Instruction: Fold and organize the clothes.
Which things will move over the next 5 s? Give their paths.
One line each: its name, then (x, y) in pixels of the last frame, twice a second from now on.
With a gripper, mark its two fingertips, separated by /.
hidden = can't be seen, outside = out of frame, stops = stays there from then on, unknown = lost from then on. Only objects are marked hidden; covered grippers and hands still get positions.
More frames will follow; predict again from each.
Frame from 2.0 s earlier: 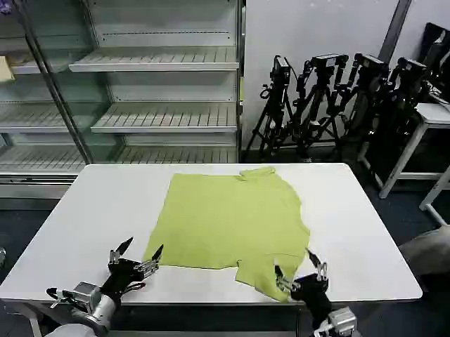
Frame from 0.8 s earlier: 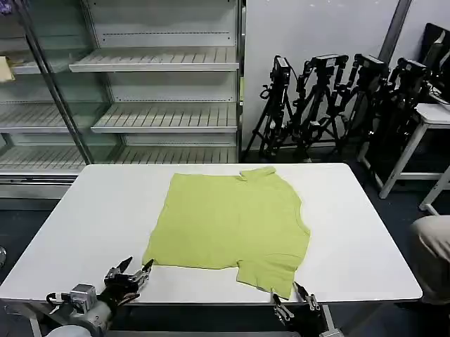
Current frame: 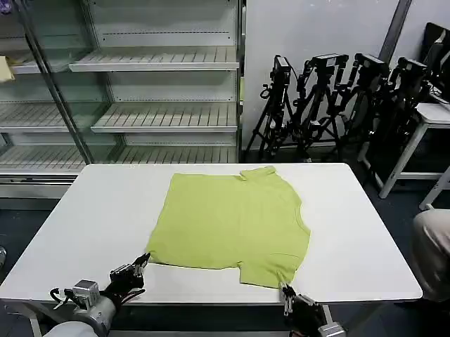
lime green T-shirt: (234, 225) (234, 221) (234, 217) (234, 212) stops
robot's left gripper: (148, 254)/(149, 254) (153, 237)/(154, 237) (162, 218)/(163, 218) (166, 209)/(167, 209) (165, 208)/(166, 208) (162, 211)/(162, 211) (149, 212)/(169, 212) (145, 217)/(166, 218) (157, 226)/(158, 226) (158, 229)/(158, 229) (158, 232)/(158, 232)
robot's right gripper: (288, 271)/(288, 271) (286, 241)/(286, 241) (282, 217)/(282, 217) (281, 210)/(281, 210) (282, 206)/(282, 206) (282, 207)/(282, 207) (280, 208)/(302, 202) (293, 221)/(317, 215) (303, 232)/(303, 232) (304, 236)/(304, 236) (305, 240)/(305, 240)

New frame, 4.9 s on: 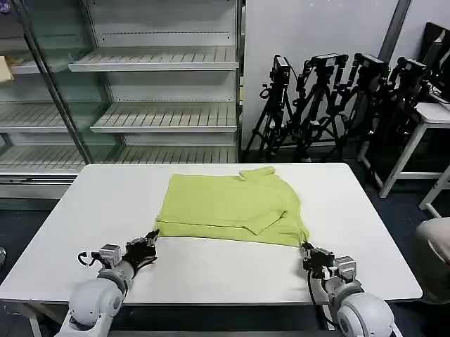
lime green T-shirt: (233, 207) (233, 216) (229, 231) (227, 238) stops
robot's left gripper: (158, 231)/(158, 231) (156, 240)/(156, 240) (144, 254)/(144, 254) (126, 267)/(152, 269) (118, 251)/(144, 254) (130, 222)/(154, 227) (145, 198)/(166, 201) (146, 193)/(166, 196) (148, 194)/(168, 197) (160, 198)/(160, 198) (162, 199)/(163, 199)
robot's right gripper: (305, 239)/(305, 239) (309, 251)/(309, 251) (311, 266)/(311, 266) (297, 279)/(323, 269) (306, 257)/(334, 248) (290, 207)/(316, 201) (271, 181)/(293, 178) (265, 180)/(285, 178) (263, 184)/(283, 183) (270, 186)/(270, 186) (267, 185)/(267, 185)

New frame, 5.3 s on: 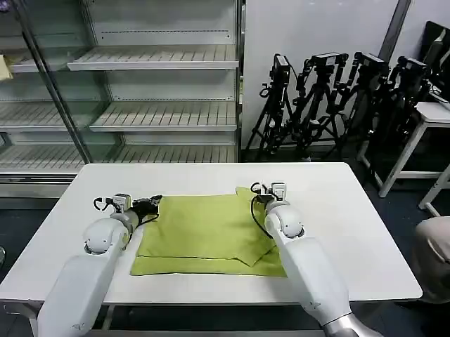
lime green T-shirt: (224, 235) (222, 236) (221, 240) (220, 243) stops
robot's left gripper: (161, 196)/(161, 196) (156, 196)/(156, 196) (153, 207)/(153, 207) (156, 217)/(156, 217) (155, 223)/(156, 223) (156, 228)/(156, 228) (145, 228)/(168, 234) (139, 225)/(163, 230) (140, 238)/(163, 237) (153, 242)/(153, 242) (160, 243)/(160, 242)
robot's right gripper: (267, 184)/(267, 184) (271, 185)/(271, 185) (278, 196)/(278, 196) (283, 208)/(283, 208) (283, 212)/(283, 212) (285, 213)/(285, 213) (273, 221)/(295, 216) (283, 219)/(306, 214) (290, 220)/(315, 215) (293, 222)/(318, 217) (293, 224)/(319, 219)

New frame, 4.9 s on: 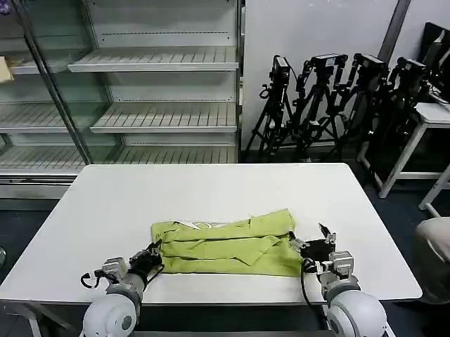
lime green T-shirt: (224, 246) (198, 244) (145, 241) (160, 240) (171, 241) (173, 242) (173, 243) stops
robot's left gripper: (160, 243)/(160, 243) (136, 235)/(137, 235) (69, 215)/(70, 215) (127, 208)/(127, 208) (180, 225)/(181, 225) (198, 223)/(199, 223) (188, 223)/(212, 226) (158, 211)/(183, 212) (133, 226)/(157, 225) (146, 235)/(146, 235) (150, 239)/(150, 239)
robot's right gripper: (294, 224)/(320, 220) (295, 219)/(321, 215) (295, 216)/(321, 211) (300, 217)/(326, 213) (305, 217)/(332, 213) (309, 216)/(336, 212) (306, 215)/(333, 211) (311, 212)/(340, 209) (324, 216)/(354, 213) (324, 216)/(353, 213) (316, 215)/(345, 211)

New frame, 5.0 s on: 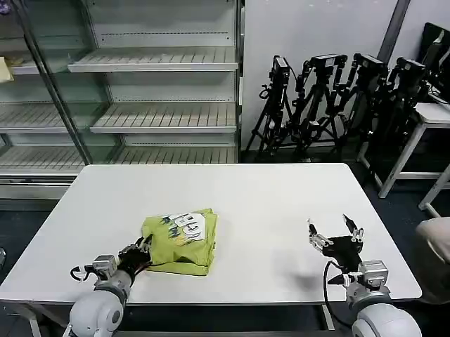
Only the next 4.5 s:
lime green T-shirt: (176, 242) (141, 238) (80, 228) (86, 228) (139, 234) (191, 240) (212, 243) stops
robot's left gripper: (150, 239)/(150, 239) (139, 228)/(139, 228) (37, 202)/(37, 202) (125, 216)/(126, 216) (208, 223)/(208, 224) (236, 215)/(261, 224) (216, 197)/(241, 204) (137, 195)/(162, 199) (118, 194)/(145, 199) (118, 189)/(146, 196)
robot's right gripper: (316, 215)/(345, 211) (312, 214)/(341, 209) (305, 212)/(333, 207) (310, 215)/(339, 210) (319, 209)/(349, 205) (337, 199)/(367, 196) (326, 190)/(355, 185) (297, 188)/(323, 183) (287, 190)/(312, 183) (295, 188)/(320, 182)

